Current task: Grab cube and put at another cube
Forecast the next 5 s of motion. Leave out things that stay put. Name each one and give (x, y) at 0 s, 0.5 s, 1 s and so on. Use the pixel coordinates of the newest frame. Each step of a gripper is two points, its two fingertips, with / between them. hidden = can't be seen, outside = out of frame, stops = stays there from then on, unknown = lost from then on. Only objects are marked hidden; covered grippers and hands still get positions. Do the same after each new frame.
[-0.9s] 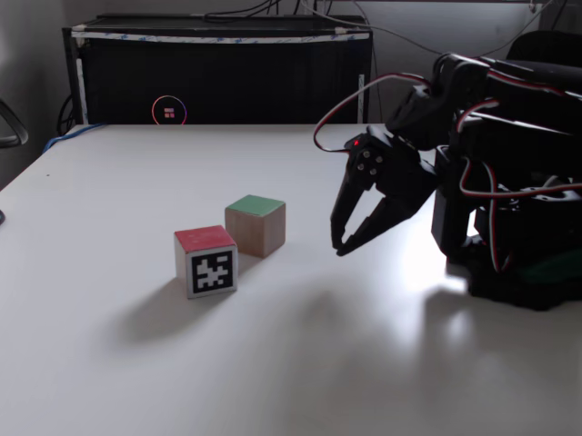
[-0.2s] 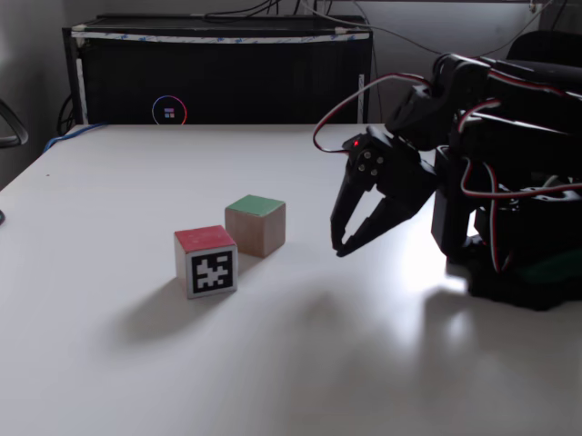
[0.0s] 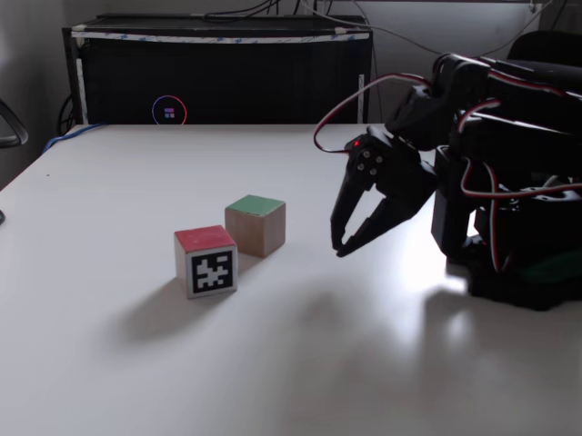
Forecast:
wooden cube with green top: (256, 225) (256, 225) (256, 225) (256, 225) (256, 225) (254, 219) (249, 205) (245, 190) (236, 183) (222, 187) (213, 200)
gripper: (339, 252)/(339, 252) (322, 212)/(309, 200) (296, 191)/(256, 168) (279, 199)/(226, 176) (282, 224)/(227, 205) (275, 233)/(226, 216) (256, 232)/(225, 217) (253, 200)/(221, 180) (256, 190)/(219, 169) (242, 196)/(202, 178) (228, 203)/(189, 186)

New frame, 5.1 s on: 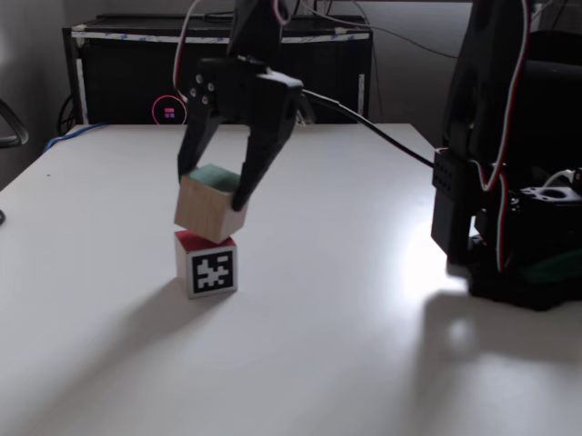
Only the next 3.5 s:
wooden cube with green top: (212, 203) (207, 205) (203, 211) stops
gripper: (229, 210)/(190, 193) (224, 213)/(186, 197) (223, 215)/(183, 198) (225, 213)/(173, 192) (281, 118)/(213, 76) (296, 186)/(254, 130) (336, 249)/(335, 248) (338, 250)/(338, 250)

